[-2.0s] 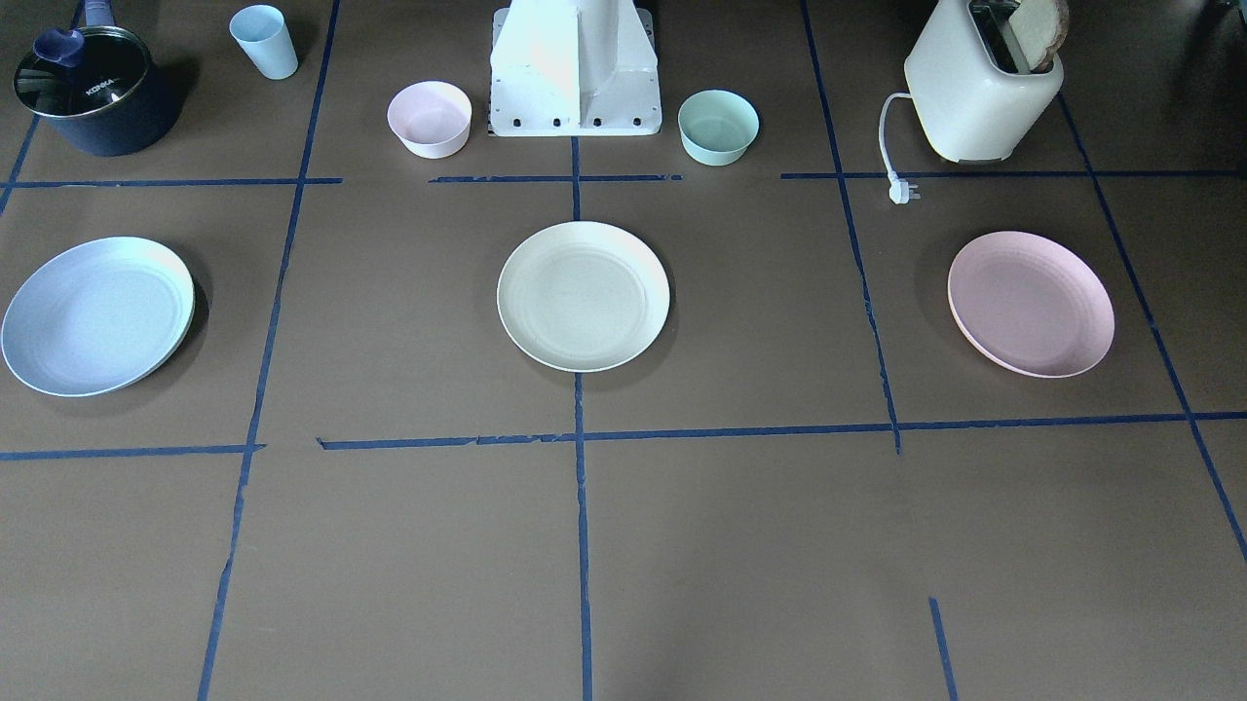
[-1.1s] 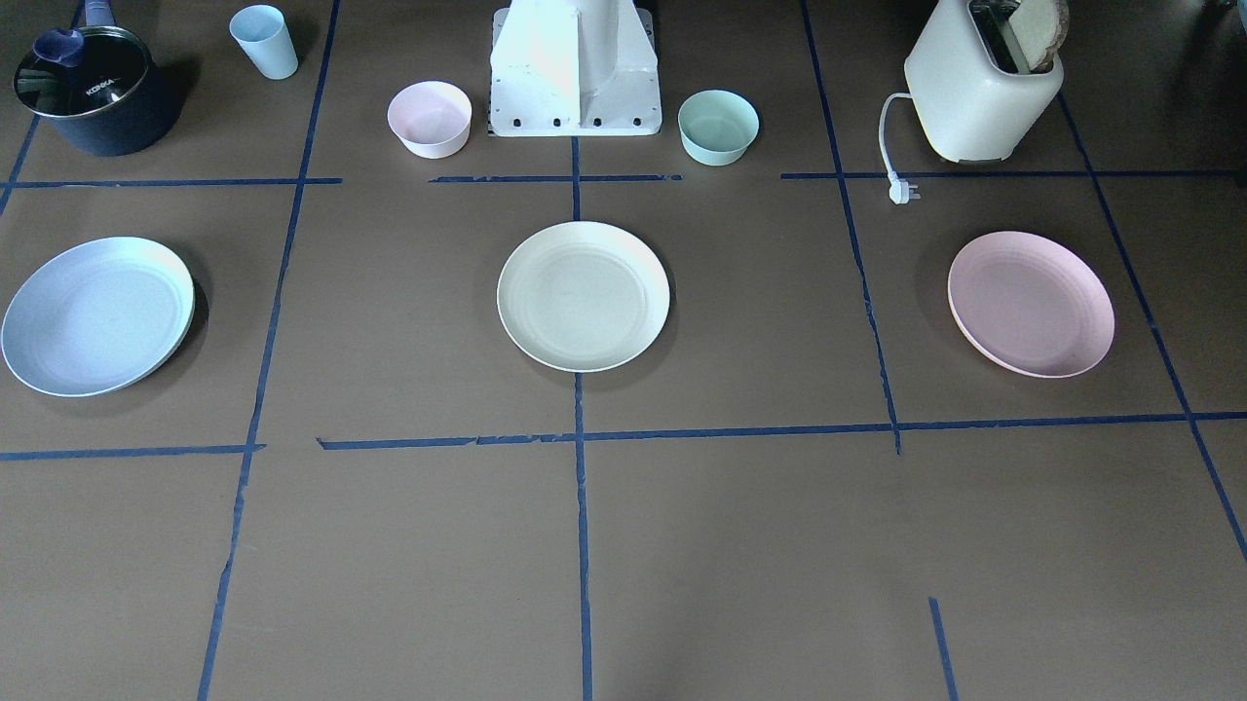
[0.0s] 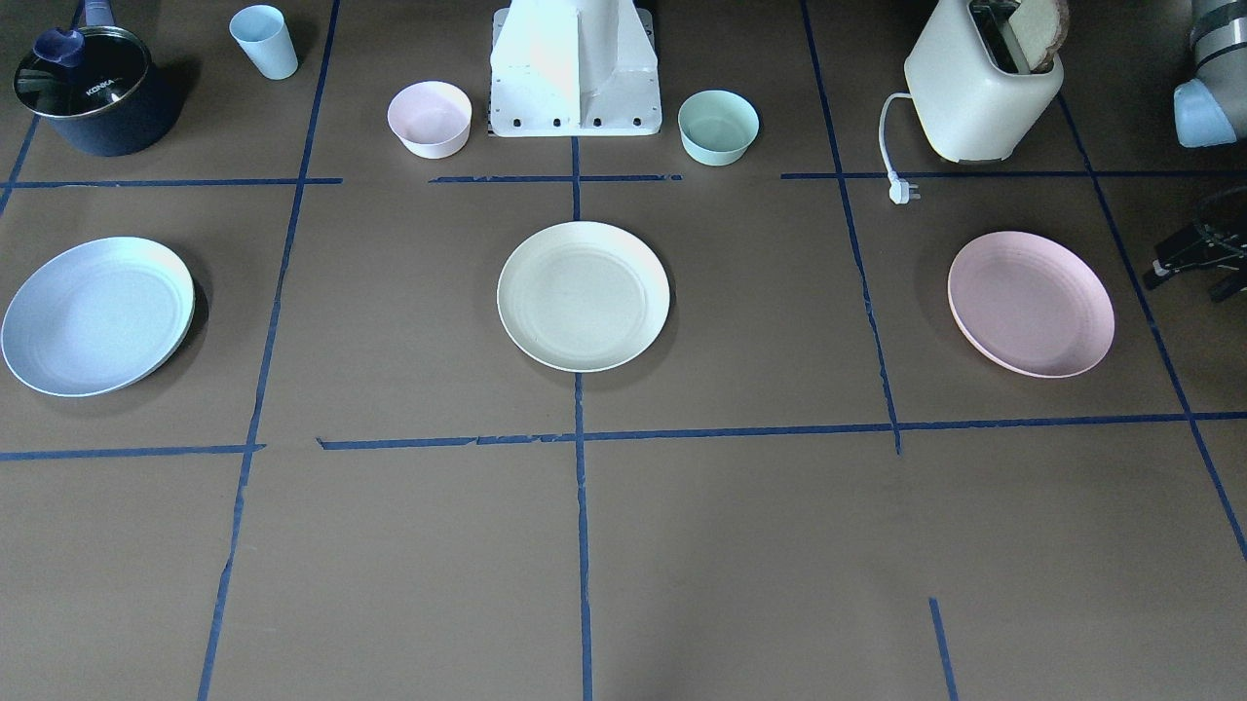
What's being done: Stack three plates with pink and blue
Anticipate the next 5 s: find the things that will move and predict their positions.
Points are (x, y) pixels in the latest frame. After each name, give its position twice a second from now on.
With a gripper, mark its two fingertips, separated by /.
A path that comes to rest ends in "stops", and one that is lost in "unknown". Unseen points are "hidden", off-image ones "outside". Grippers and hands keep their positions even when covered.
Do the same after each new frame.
pink plate: (1031, 304) (1028, 303) (1021, 301) (988, 300) (845, 303) (702, 306) (655, 302) (613, 298) (577, 294) stops
robot's left gripper: (1211, 297)/(1148, 286) (1137, 307)/(1085, 299) (1111, 311)/(1076, 306) (1071, 301)/(1068, 301) (993, 292)/(990, 291) (790, 309)/(787, 308) (669, 296)/(666, 295) (662, 291)/(647, 288) (736, 295)/(677, 285) (936, 336)/(872, 315) (1198, 306)/(1125, 284)

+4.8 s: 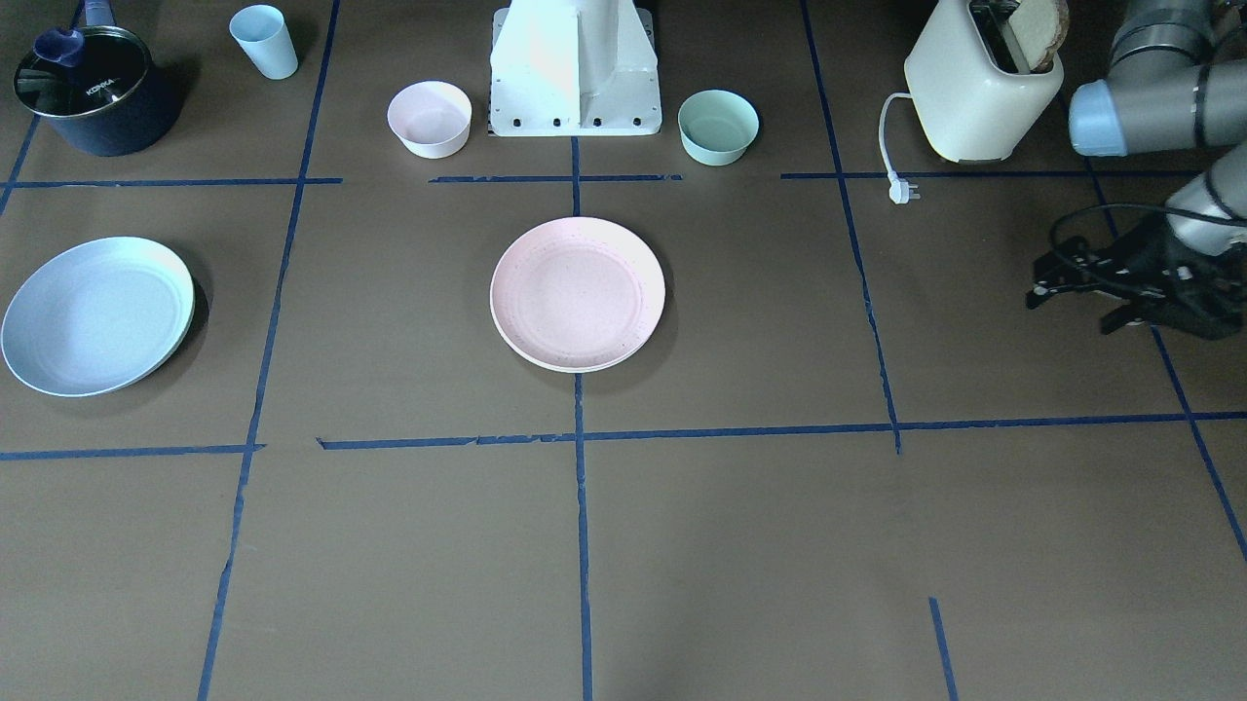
light blue plate: (97, 315) (97, 315) (97, 315) (98, 315) (99, 315) (132, 315) (197, 314) (262, 314) (380, 311) (526, 304) (552, 298)
robot's left gripper: (1090, 331)/(1021, 308) outside/(1219, 242) outside stops
robot's right gripper: outside outside outside (40, 308)/outside (57, 314)/(10, 321) (42, 320)/(38, 321) (50, 318)/(47, 318) (105, 312)/(103, 312) (291, 310)/(288, 310) (461, 292)/(458, 292) (495, 279)/(492, 279)

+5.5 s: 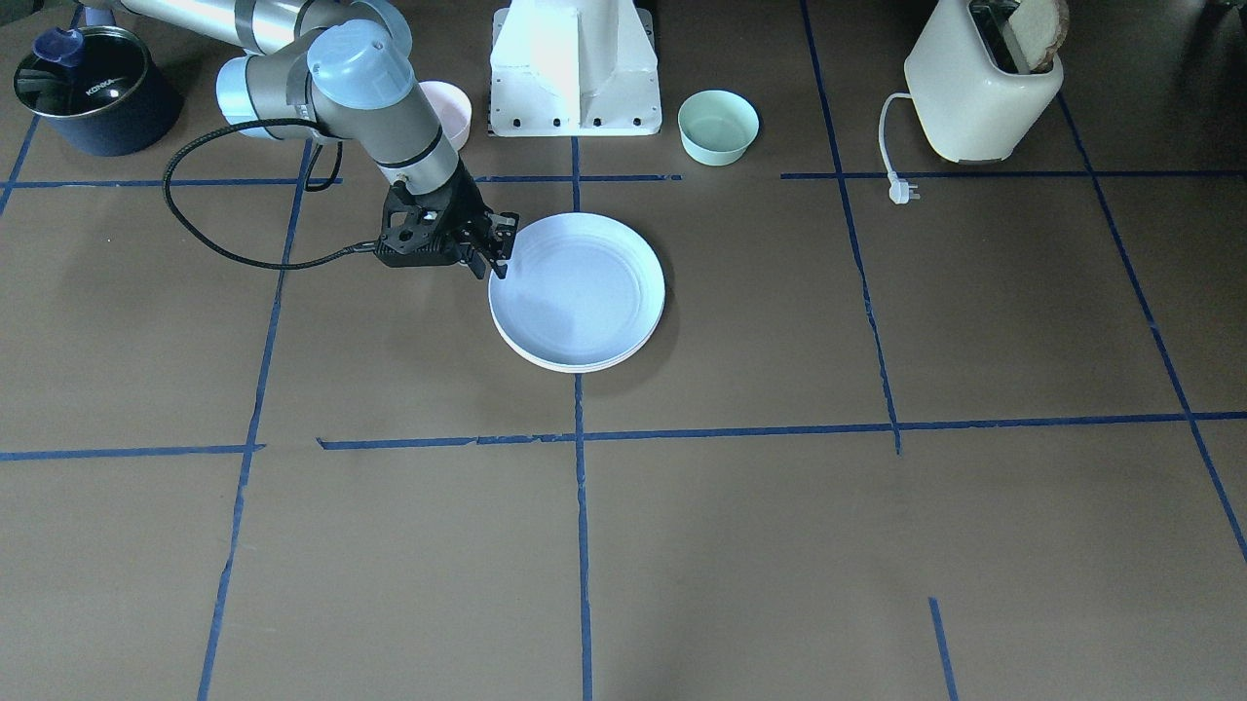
robot's right gripper: (504, 276)/(487, 277) (450, 307)/(387, 308) (207, 351)/(122, 362) outside outside outside stops

